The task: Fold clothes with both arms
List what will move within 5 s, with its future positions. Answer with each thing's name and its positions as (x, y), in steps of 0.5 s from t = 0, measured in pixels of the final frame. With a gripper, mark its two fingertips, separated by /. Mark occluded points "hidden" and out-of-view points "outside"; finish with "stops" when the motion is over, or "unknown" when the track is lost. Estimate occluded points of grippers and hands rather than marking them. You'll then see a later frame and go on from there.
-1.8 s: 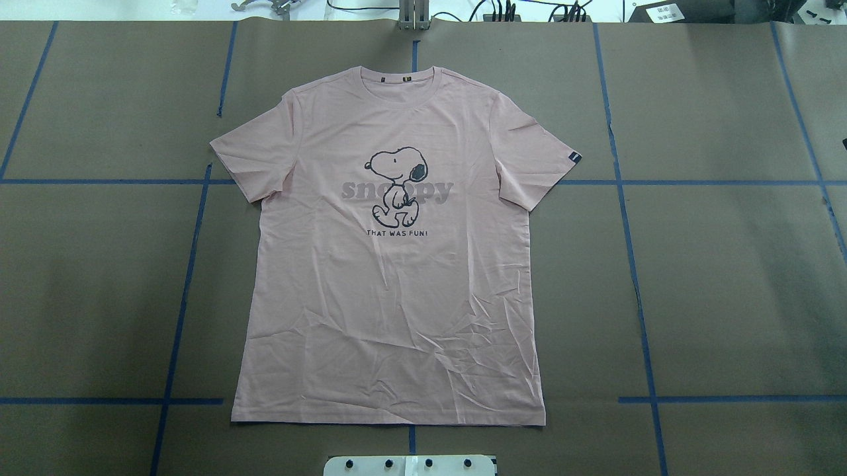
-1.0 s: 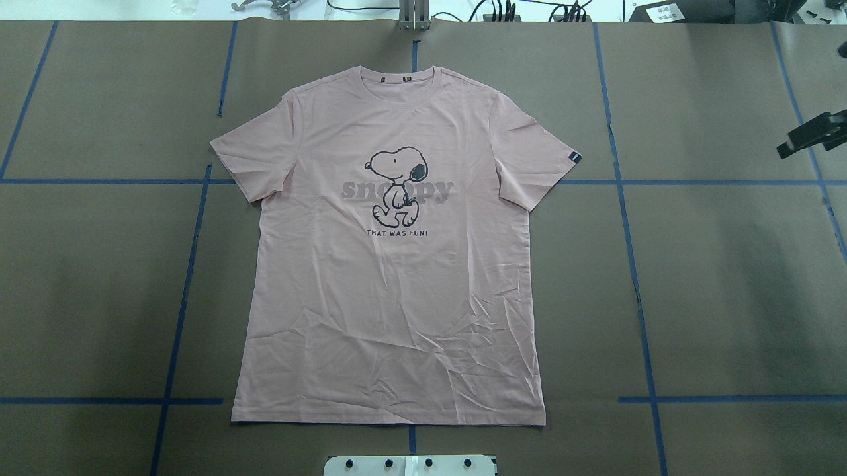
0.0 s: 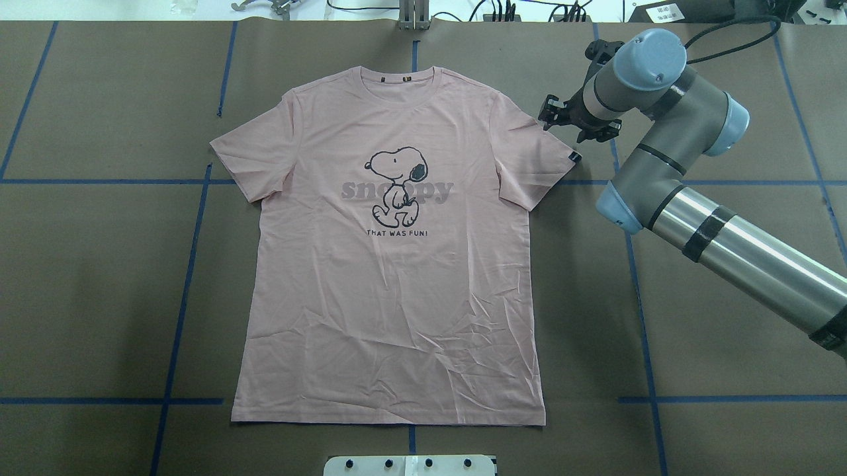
robot's left gripper: outside outside outside outside outside outside outside outside outside outside (11, 125)/(47, 129)
robot's right gripper: (547, 127)/(579, 138) (562, 139)/(591, 149) (568, 144)/(589, 152) (566, 147)/(587, 155) (568, 151)/(586, 157) (575, 155)/(580, 157) (562, 149)/(563, 150) (503, 138)/(504, 139) (483, 125)/(485, 125) (462, 122)/(486, 129) (473, 130)/(518, 142)

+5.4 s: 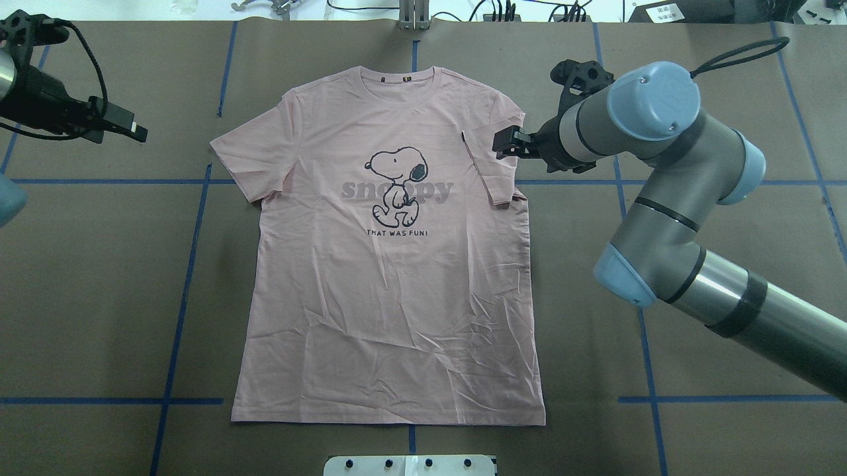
robot's left gripper: (104, 139)/(145, 138) (131, 141)/(175, 136) (179, 125)/(221, 122) (201, 132)/(237, 131) (207, 137)/(235, 138) (209, 139)/(230, 140) (210, 141)/(228, 141) (224, 142)/(224, 142) (260, 138)/(260, 138) (309, 140)/(309, 140) (325, 130)/(325, 130)
robot's right gripper: (500, 154)/(546, 166) (506, 173)/(555, 184) (536, 176)/(585, 182) (539, 170)/(588, 176) (540, 167)/(588, 173) (540, 165)/(588, 172) stops

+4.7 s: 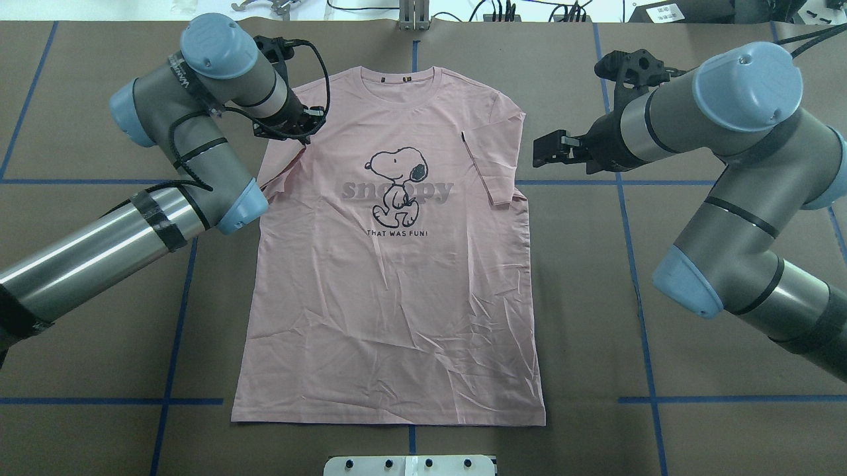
robot's left gripper: (319, 134)/(320, 134) (327, 130)/(327, 129) (312, 128)/(334, 124) (277, 73)/(320, 63) outside outside outside (141, 5)/(187, 3) (148, 24)/(193, 23) (154, 32)/(197, 29) (157, 31)/(199, 26)
robot's right gripper: (535, 163)/(584, 169) (531, 167)/(580, 172) (530, 167)/(579, 173) (534, 166)/(583, 171) (533, 168)/(581, 173) (512, 184)/(561, 188) (475, 231)/(524, 236) (453, 284)/(502, 303) (477, 348)/(523, 373) (513, 393)/(555, 418) (523, 410)/(561, 433)

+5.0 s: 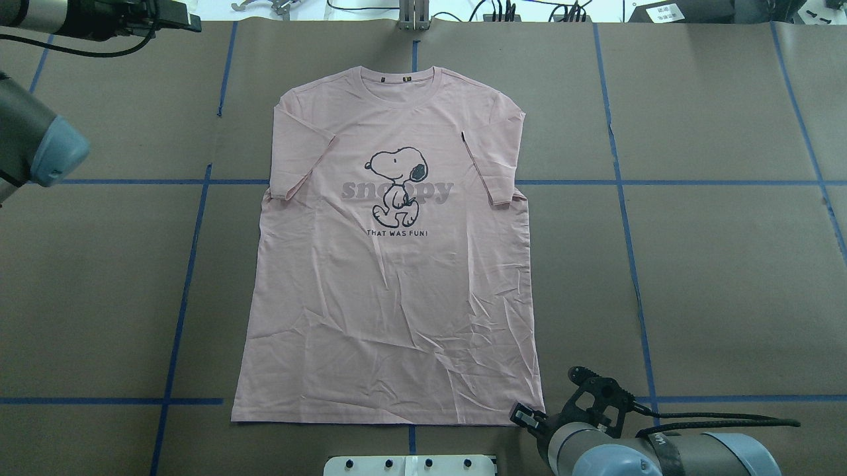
pink Snoopy T-shirt: (392, 253) (392, 253) (392, 253) (392, 253) (392, 253) (392, 253) (392, 253) (395, 260) (398, 269) (399, 264) (396, 241)
robot's left gripper: (157, 31)/(199, 26) (156, 32)/(199, 27) (163, 59)/(204, 47) (166, 105)/(205, 90) (207, 254)/(245, 228) (220, 385)/(262, 359) (220, 424)/(261, 399) (235, 423)/(253, 411) (249, 419)/(250, 419) outside (273, 377)/(274, 377)
robot's right gripper: (523, 410)/(561, 433) (532, 419)/(550, 430) (534, 419)/(541, 423) (536, 408)/(537, 408) (531, 406)/(532, 407) (530, 409)/(531, 409) (530, 409)/(531, 410) (530, 410)/(531, 411) (533, 411)/(534, 412) (573, 435)/(574, 436) (552, 354)/(554, 354)

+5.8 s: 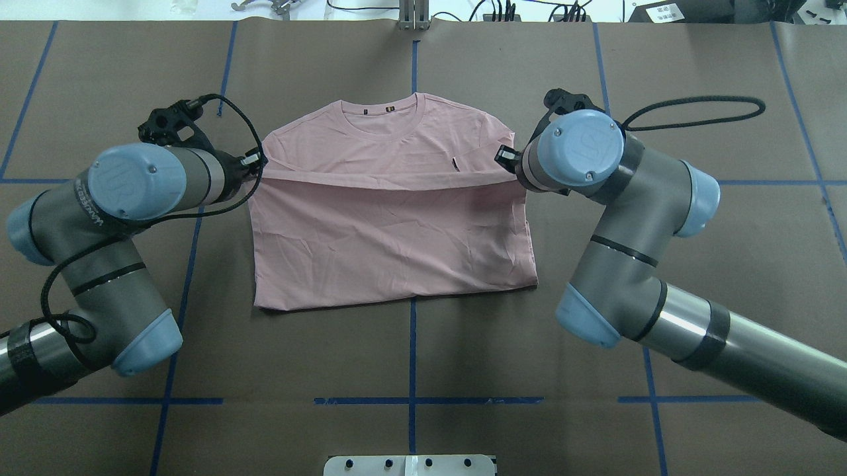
robot's left gripper: (250, 173)/(251, 173) (243, 137)/(244, 137) (253, 138)/(253, 138) (255, 138)/(256, 138) (255, 140)/(261, 137) (252, 140)/(264, 133) (255, 130)/(268, 122) (256, 128)/(266, 122) (250, 132)/(260, 125) stops
robot's right gripper: (523, 175)/(524, 175) (509, 137)/(510, 138) (502, 134)/(503, 134) (501, 129)/(502, 129) (503, 125)/(504, 126) (493, 112)/(517, 124) (480, 130)/(521, 151) (484, 199)/(523, 227) (486, 237)/(523, 266) (500, 247)/(534, 273) (507, 246)/(535, 268)

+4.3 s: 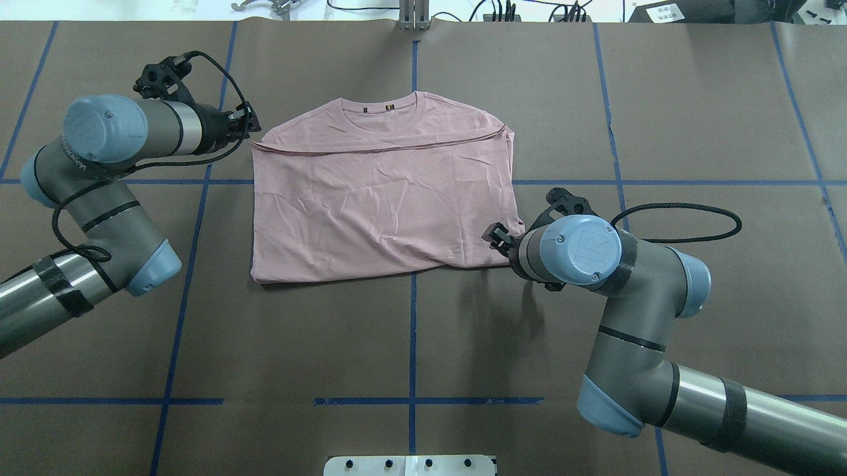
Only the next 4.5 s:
pink Snoopy T-shirt: (386, 190) (386, 190) (386, 190) (386, 190) (389, 193) (415, 219) (443, 260) (471, 302) (484, 323) (484, 323)
robot's left gripper: (249, 133)/(259, 126) (248, 133)/(259, 126) (248, 132)/(258, 126) (248, 131)/(259, 125) (248, 130)/(259, 123) (254, 124)/(269, 114) (267, 136)/(284, 121) (295, 173)/(314, 154) (296, 263)/(322, 240) (303, 333)/(334, 310)
robot's right gripper: (495, 245)/(531, 273) (505, 248)/(534, 271) (509, 246)/(534, 266) (514, 250)/(532, 264) (521, 256)/(522, 257) (552, 301)/(553, 301) (579, 418)/(579, 418) (589, 475)/outside (537, 373)/(587, 398) (512, 256)/(563, 288)

